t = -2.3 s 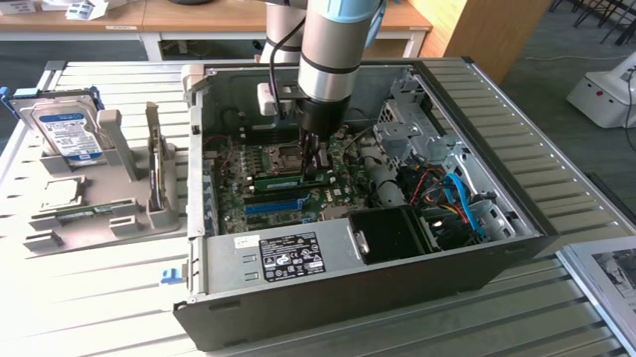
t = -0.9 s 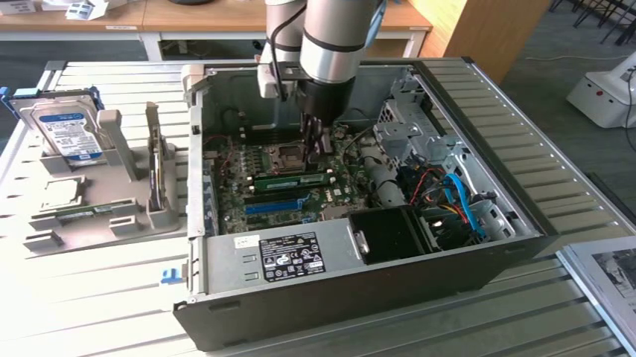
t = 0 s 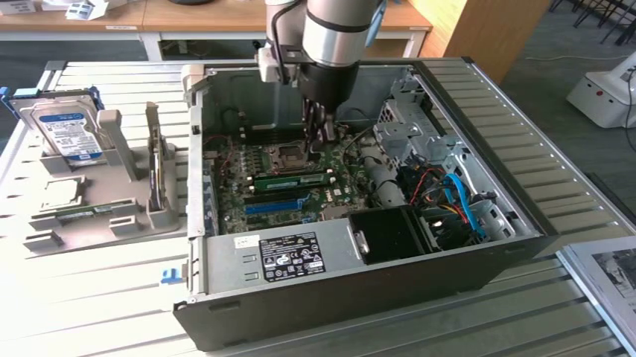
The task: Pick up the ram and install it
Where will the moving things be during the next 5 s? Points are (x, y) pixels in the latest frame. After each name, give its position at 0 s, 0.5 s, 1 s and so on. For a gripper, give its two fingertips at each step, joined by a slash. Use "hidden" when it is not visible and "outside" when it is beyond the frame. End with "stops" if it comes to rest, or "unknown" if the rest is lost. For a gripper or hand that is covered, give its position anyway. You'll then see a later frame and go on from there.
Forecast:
black robot gripper: (310, 158)/(310, 155) (311, 152)/(311, 149) (312, 147)/(312, 144) (313, 143)/(313, 140) (313, 140)/(313, 137) (314, 138)/(314, 135) stops

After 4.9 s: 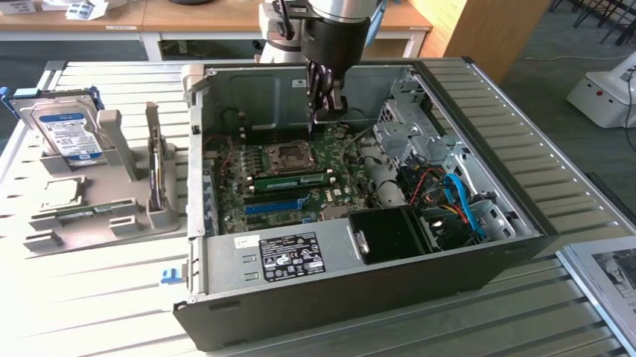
black robot gripper: (315, 135)/(315, 132) (315, 135)/(315, 132) (316, 135)/(316, 132) (320, 134)/(320, 131) (324, 133)/(324, 130) (328, 133)/(328, 130) (335, 132)/(335, 129) stops

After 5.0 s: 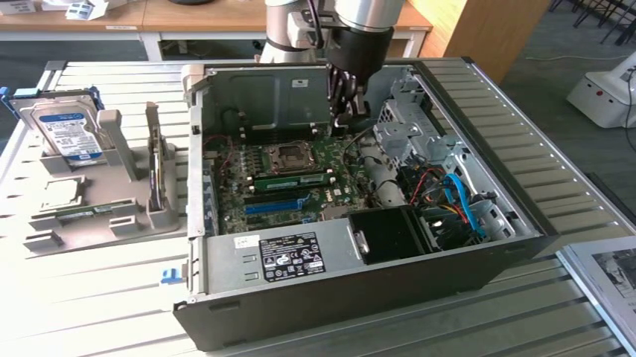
black robot gripper: (335, 136)/(335, 133) (334, 140)/(334, 137) (333, 144)/(333, 141) (332, 148)/(332, 145) (331, 152)/(331, 149) (331, 155)/(331, 152) (331, 158)/(331, 155) (330, 162)/(330, 159) (330, 165)/(330, 162) (330, 168)/(330, 165) (330, 170)/(330, 167)

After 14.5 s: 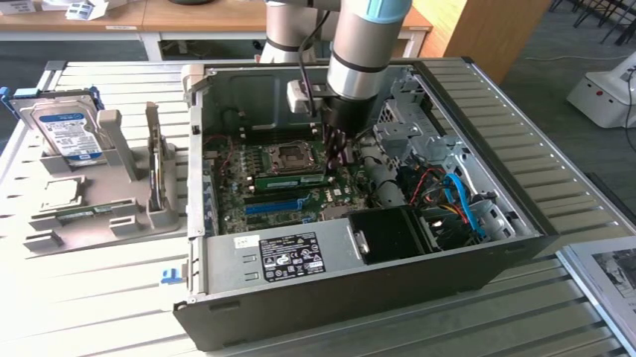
black robot gripper: (330, 176)/(330, 173) (331, 173)/(331, 170) (332, 171)/(332, 168) (332, 169)/(332, 166) (331, 169)/(331, 166) (328, 169)/(328, 166) (321, 169)/(321, 166) (313, 170)/(313, 167) (305, 170)/(305, 168) (297, 171)/(297, 168) (291, 172)/(291, 169)

